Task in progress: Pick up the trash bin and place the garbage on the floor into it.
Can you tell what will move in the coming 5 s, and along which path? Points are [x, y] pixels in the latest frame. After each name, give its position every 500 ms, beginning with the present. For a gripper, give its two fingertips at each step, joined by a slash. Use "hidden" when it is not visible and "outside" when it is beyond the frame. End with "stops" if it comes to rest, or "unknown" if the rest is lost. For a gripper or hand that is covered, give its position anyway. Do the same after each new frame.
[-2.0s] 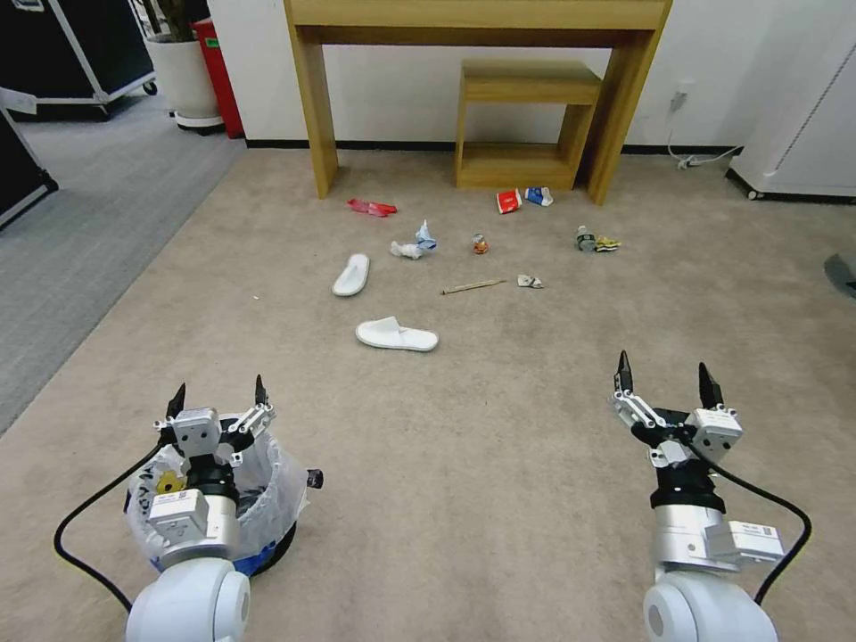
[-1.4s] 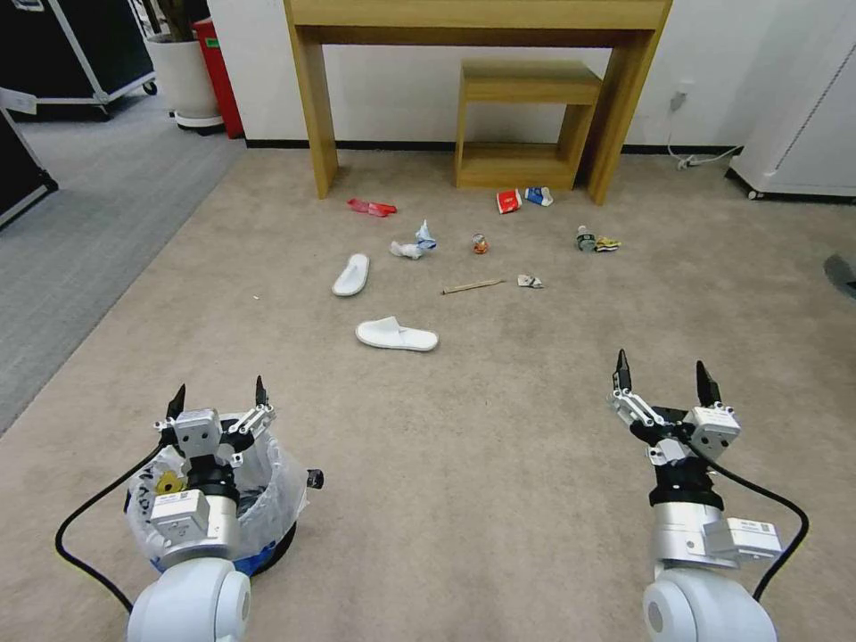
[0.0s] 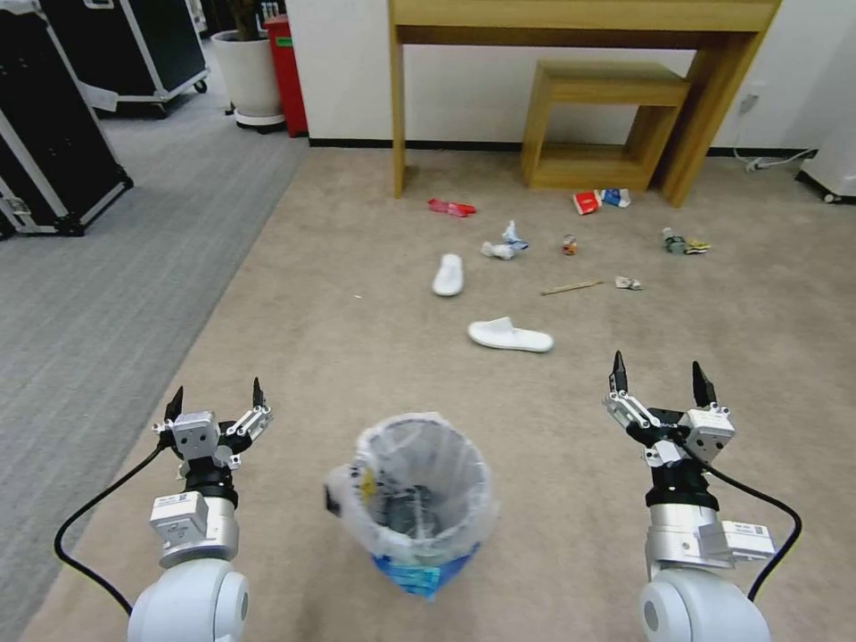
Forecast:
trash bin with plastic liner: [419, 503] [419, 503] [421, 503] [416, 503] [389, 503] [369, 503] stops
white slipper: [511, 336] [511, 336] [512, 336] [509, 336] [495, 337] [483, 336] stops
white slipper: [448, 276] [448, 276] [449, 276] [447, 276] [436, 277] [425, 276] stops
robot's left gripper: [185, 393]/[258, 382] [198, 403]/[269, 392] [191, 405]/[262, 393] [188, 404]/[259, 391] [188, 404]/[259, 391] [192, 407]/[262, 394] [206, 402]/[279, 392] [246, 473]/[311, 463] [270, 487]/[330, 479] [285, 494]/[335, 486] [296, 495]/[340, 489]
robot's right gripper: [699, 367]/[622, 355] [707, 360]/[629, 349] [703, 359]/[626, 349] [697, 358]/[626, 348] [699, 360]/[625, 349] [703, 358]/[628, 347] [705, 356]/[630, 346] [707, 358]/[632, 348] [710, 360]/[635, 348] [718, 363]/[642, 349] [720, 363]/[645, 350]

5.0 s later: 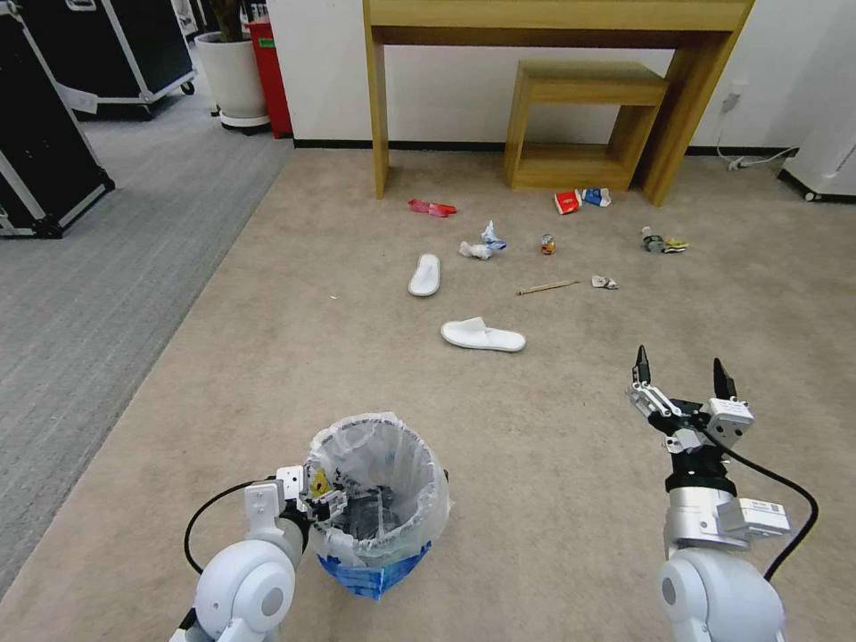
trash bin with plastic liner: [369, 503] [375, 507] [381, 510] [369, 507] [341, 499] [318, 493] [303, 489] stops
white slipper: [483, 336] [484, 336] [485, 337] [484, 337] [483, 336] [483, 336] [483, 336] [483, 336] [483, 337] [488, 361] [494, 392]
white slipper: [425, 276] [427, 276] [428, 277] [426, 276] [425, 276] [425, 276] [425, 276] [425, 276] [425, 277] [428, 293] [429, 315]
robot's left gripper: [296, 495]/[340, 489] [308, 499]/[333, 496] [321, 502]/[321, 502] [309, 494]/[310, 494] [285, 468]/[286, 468] [251, 465]/[251, 465] [236, 465]/[236, 465] stops

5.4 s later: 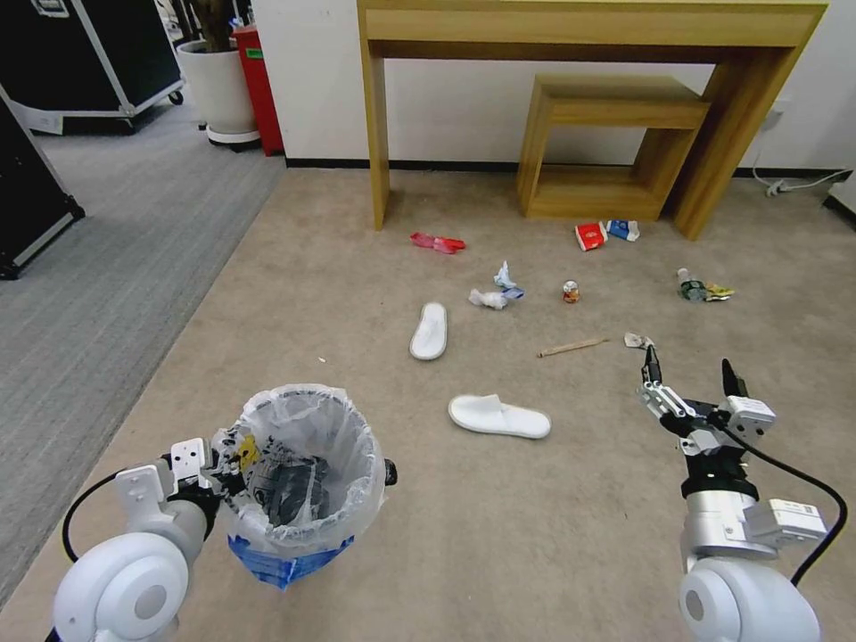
white slipper: [499, 417] [503, 443] [506, 463] [511, 501] [517, 531] stops
white slipper: [429, 332] [429, 349] [430, 362] [430, 388] [429, 407] stops
robot's right gripper: [729, 364]/[654, 349] [727, 364]/[653, 349] [724, 365]/[649, 350] [720, 364]/[647, 350] [717, 363]/[644, 348] [663, 443]/[612, 410] [606, 520]/[565, 477] [582, 537]/[548, 492] [565, 537]/[530, 493] [541, 539]/[508, 497] [531, 540]/[498, 499]

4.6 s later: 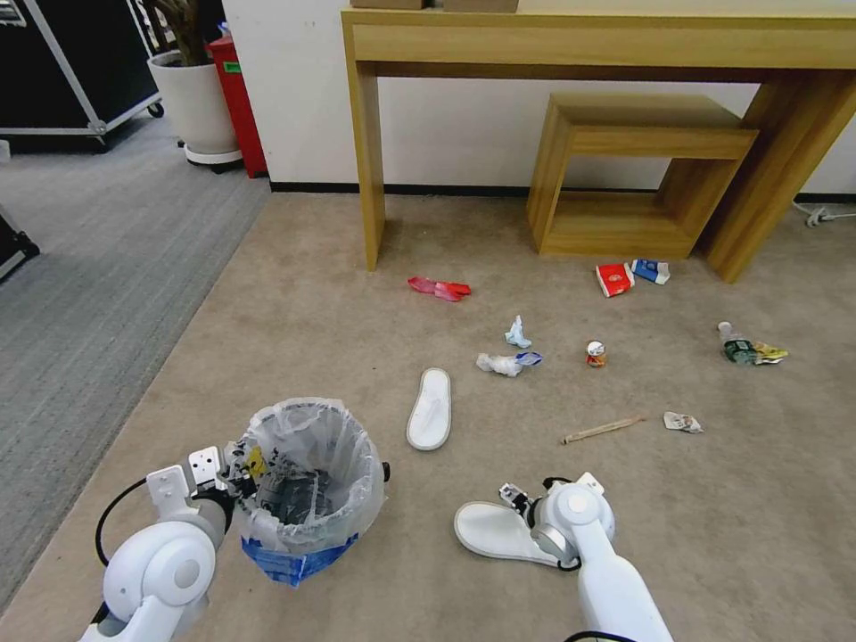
trash bin with plastic liner: [309, 490] [310, 488] [314, 490] [316, 490] [318, 491] [319, 487] [322, 485] [328, 479] [327, 468] stops
white slipper: [518, 536] [518, 536] [507, 534] [517, 524] [527, 514] [532, 441] [511, 353] [454, 313] [403, 319] [358, 335] [341, 356]
robot's left gripper: [247, 471]/[247, 471] [248, 470]/[248, 470] [251, 472]/[251, 472] [257, 473]/[257, 473] [256, 473]/[257, 473] [257, 472]/[257, 472] [258, 470]/[259, 470] [267, 465]/[267, 465] [262, 454]/[263, 454] [264, 447]/[264, 447] [262, 444]/[263, 444]
robot's right gripper: [536, 538]/[503, 496] [530, 540]/[497, 500] [509, 536]/[491, 513] [504, 526]/[503, 526] [524, 514]/[524, 514] [537, 457]/[537, 456] [521, 356]/[521, 356] [463, 314]/[463, 314] [418, 322]/[417, 322] [359, 339]/[359, 339] [354, 360]/[354, 361]

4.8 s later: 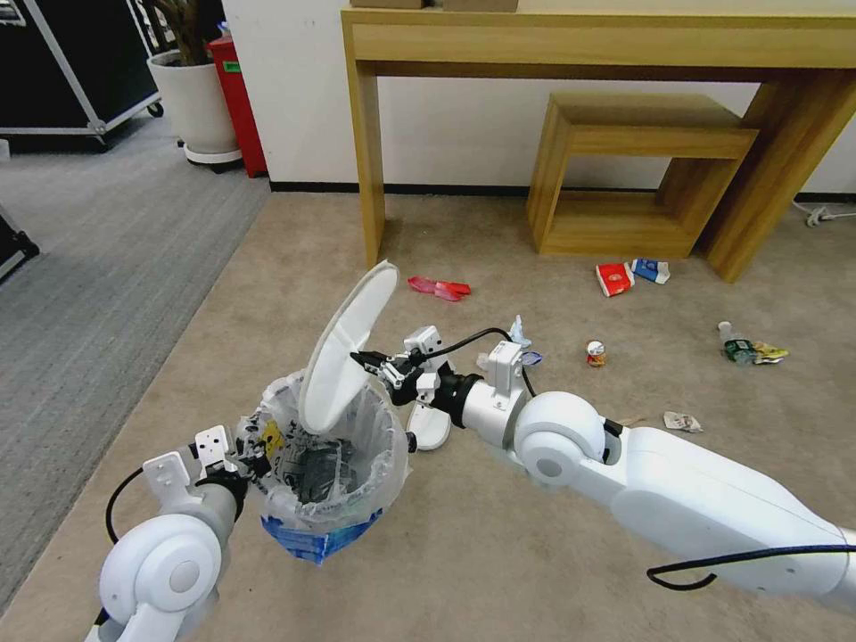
trash bin with plastic liner: [328, 463] [329, 460] [329, 459] [328, 457] [326, 456] [312, 464] [299, 473] [280, 478] [266, 478] [270, 478] [274, 478]
white slipper: [345, 349] [336, 366] [328, 358] [324, 385] [313, 461] [299, 469] [284, 476] [265, 481] [251, 480] [256, 479] [258, 479]
white slipper: [429, 411] [429, 411] [429, 411] [429, 411] [429, 411] [429, 411] [429, 411] [429, 411] [428, 415] [428, 428] [429, 440]
robot's left gripper: [264, 446]/[264, 445] [264, 444]/[264, 444] [264, 444]/[265, 444] [264, 443]/[264, 443] [263, 444]/[263, 444] [256, 450]/[256, 450] [245, 459]/[245, 459] [215, 466]/[215, 466] [197, 468]/[197, 468] [203, 466]/[204, 466] [206, 466]/[206, 466]
robot's right gripper: [354, 352]/[353, 352] [346, 373]/[346, 373] [338, 367]/[338, 368] [331, 395]/[330, 395] [344, 386]/[331, 418] [435, 299]/[386, 328] [582, 294]/[526, 299] [646, 336]/[587, 329] [633, 352]/[577, 346] [627, 353]/[572, 349] [621, 353]/[569, 350]

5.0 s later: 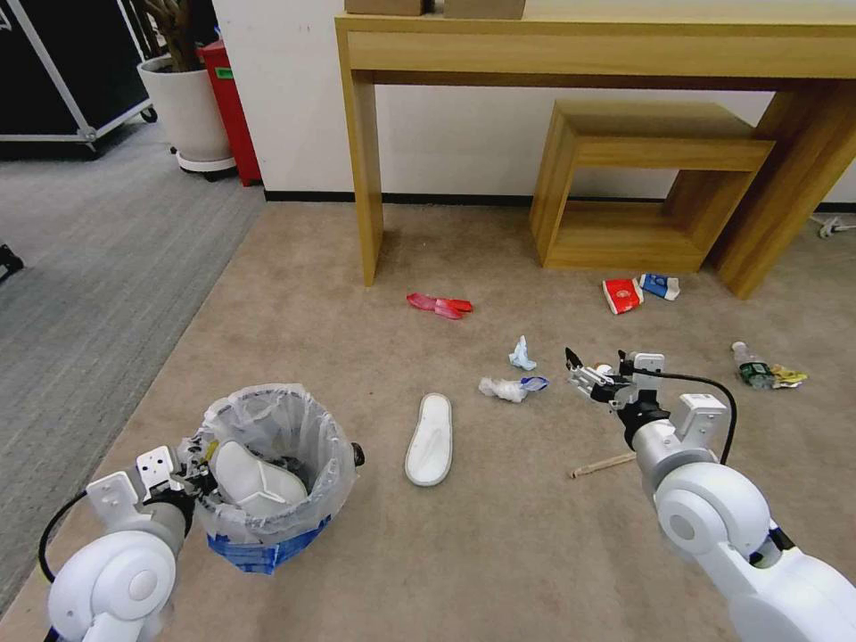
trash bin with plastic liner: [274, 478] [274, 478] [272, 479] [272, 482] [275, 484] [278, 483] [282, 481] [286, 479] [290, 478] [295, 475] [300, 471]
white slipper: [258, 479] [259, 480] [257, 480] [257, 485] [259, 488] [262, 487] [266, 484] [270, 482] [275, 479] [280, 477] [285, 475]
white slipper: [429, 440] [429, 453] [429, 455] [429, 455] [429, 455] [429, 455] [431, 453] [433, 450] [436, 447] [415, 370] [388, 275]
robot's left gripper: [206, 466]/[206, 466] [209, 467]/[209, 467] [206, 468]/[206, 468] [205, 474]/[205, 474] [206, 478]/[207, 478] [212, 476]/[212, 476] [221, 475]/[221, 475] [222, 472]/[222, 472] [229, 468]/[229, 468] [225, 469]/[225, 469] [234, 465]/[234, 465]
robot's right gripper: [621, 353]/[569, 350] [616, 353]/[564, 350] [584, 365]/[532, 357] [499, 445]/[453, 429] [476, 480]/[439, 467] [465, 462]/[430, 452] [454, 468]/[427, 462] [432, 467]/[417, 464] [431, 464]/[431, 464] [442, 409]/[442, 409] [417, 302]/[417, 302]

